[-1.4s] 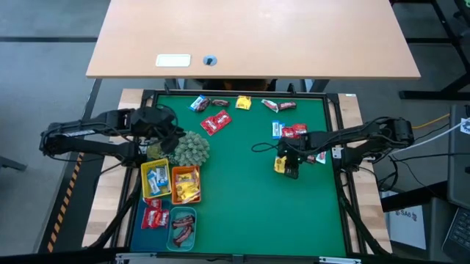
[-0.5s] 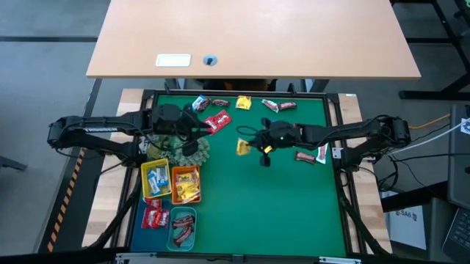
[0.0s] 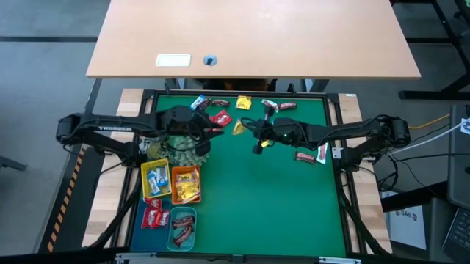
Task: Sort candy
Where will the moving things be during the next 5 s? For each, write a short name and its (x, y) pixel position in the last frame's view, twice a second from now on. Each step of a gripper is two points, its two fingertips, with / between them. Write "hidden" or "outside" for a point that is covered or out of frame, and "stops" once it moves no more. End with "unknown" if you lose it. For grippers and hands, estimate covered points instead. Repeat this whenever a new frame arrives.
yellow candy packet: (239, 128) (239, 128) (239, 128) (238, 127) (237, 128) (236, 128) (236, 128) (236, 127) (229, 138) (216, 156) (205, 166)
robot's left gripper: (223, 128)/(224, 133) (231, 129)/(232, 134) (232, 129)/(233, 134) (232, 129)/(232, 134) (232, 129)/(232, 134) (232, 129)/(232, 133) (232, 131)/(232, 131) (232, 131)/(232, 131) (232, 134)/(232, 134) (220, 150)/(220, 150) (182, 176)/(182, 176)
robot's right gripper: (244, 124)/(244, 123) (244, 122)/(244, 122) (241, 121)/(241, 121) (243, 125)/(243, 124) (240, 126)/(240, 126) (239, 126)/(239, 126) (239, 127)/(239, 126) (238, 131)/(240, 123) (240, 134)/(242, 124) (251, 134)/(253, 125) (252, 135)/(254, 125)

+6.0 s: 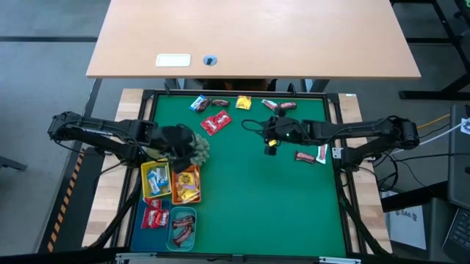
red candy packet: hidden hidden (300, 130) (300, 130) (300, 130) (300, 131) (300, 131) (300, 131) (293, 128) (275, 120) (252, 123)
robot's left gripper: (197, 152)/(198, 155) (213, 131)/(213, 136) stops
robot's right gripper: (257, 132)/(260, 123) (286, 122)/(291, 116) (288, 126)/(294, 120) (290, 131)/(294, 125) (297, 132)/(302, 126) (296, 133)/(301, 127) (297, 137)/(301, 130) (298, 136)/(300, 133) (293, 135)/(293, 135) (282, 129)/(282, 129) (244, 127)/(244, 126)

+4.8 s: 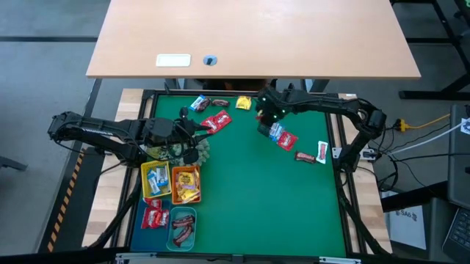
red candy packet: (262, 115) (236, 134) (223, 142) (218, 142) (219, 145) (218, 146) (214, 151) (192, 171) (170, 191) (152, 204) (143, 209)
robot's left gripper: (211, 129)/(213, 134) (211, 127)/(212, 132) (212, 129)/(213, 137) (214, 138)/(214, 146) (217, 138)/(217, 145) (217, 141)/(217, 142) (217, 141)/(217, 141) (209, 150)/(209, 150) (178, 180)/(178, 180) (152, 200)/(152, 200) (146, 204)/(146, 204)
robot's right gripper: (259, 123)/(260, 123) (231, 138)/(231, 138) (223, 148)/(223, 147) (220, 145)/(220, 145) (219, 145)/(219, 144) (220, 145)/(219, 145) (220, 147)/(219, 141) (223, 142)/(222, 130) (225, 140)/(225, 129) (227, 141)/(227, 130) (228, 142)/(228, 131)

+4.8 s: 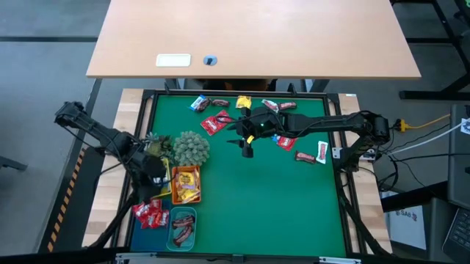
red candy packet: (141, 210) (147, 206) (150, 204) stops
red candy packet: (287, 141) (287, 141) (287, 141) (287, 141) (287, 141) (287, 142) (287, 142) (279, 144) (265, 146) (251, 145) (245, 155)
robot's left gripper: (147, 204)/(147, 204) (150, 201)/(151, 203) (187, 160)/(188, 164) (204, 142)/(206, 146) (215, 140)/(216, 145) (219, 142)/(220, 147) (219, 142)/(220, 147) (219, 142)/(220, 147) (219, 139)/(220, 144) (219, 137)/(220, 142) (220, 131)/(223, 138)
robot's right gripper: (227, 141)/(227, 130) (230, 143)/(230, 132) (256, 138)/(258, 127) (281, 144)/(283, 134) (290, 139)/(294, 130) (291, 138)/(294, 130) (291, 142)/(295, 135) (290, 142)/(290, 141) (271, 141)/(271, 141) (258, 140)/(258, 140) (250, 151)/(250, 151)

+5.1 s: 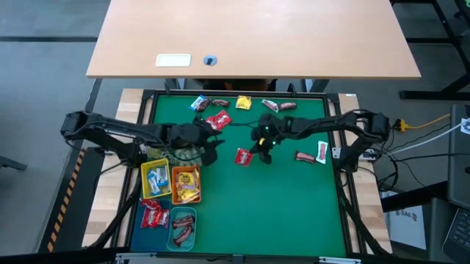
red candy packet: (244, 157) (239, 156) (235, 155) (233, 154) (229, 158) (187, 188) (145, 212) stops
robot's left gripper: (223, 134)/(225, 141) (229, 152)/(231, 158) (231, 150)/(232, 157) (231, 153)/(232, 154) (228, 158)/(228, 158) (184, 185)/(184, 185) (151, 206)/(151, 207) (151, 199)/(154, 202) (186, 169)/(187, 173) (189, 159)/(191, 164) (190, 157)/(192, 162)
robot's right gripper: (250, 152)/(250, 152) (245, 154)/(245, 154) (241, 152)/(241, 152) (239, 151)/(239, 151) (236, 152)/(236, 143) (235, 151)/(234, 141) (236, 153)/(236, 142) (240, 151)/(240, 141) (268, 133)/(270, 122) (275, 139)/(276, 129) (274, 140)/(274, 129)

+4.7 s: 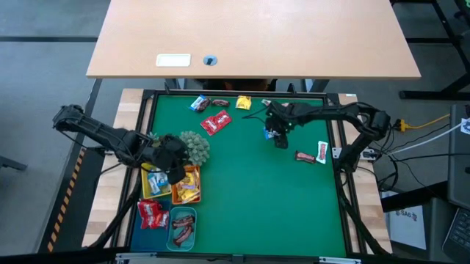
blue and white candy bar: (272, 134) (272, 135) (272, 135) (272, 137) (271, 140) (269, 143) (269, 143) (268, 144) (266, 144) (258, 144) (250, 144)
robot's left gripper: (190, 158)/(192, 163) (190, 157)/(192, 162) (191, 158)/(192, 162) (192, 153)/(193, 157) (192, 147)/(194, 152) (192, 147)/(194, 152) (192, 147)/(194, 152) (192, 147)/(194, 152) (194, 148)/(196, 152) (196, 148)/(198, 152) (199, 141)/(202, 145)
robot's right gripper: (274, 139)/(275, 129) (274, 140)/(275, 130) (275, 142)/(275, 132) (274, 141)/(274, 137) (272, 145)/(272, 141) (272, 146)/(272, 140) (273, 145)/(273, 138) (272, 148)/(272, 144) (272, 148)/(271, 144) (255, 145)/(255, 141) (249, 140)/(249, 140)

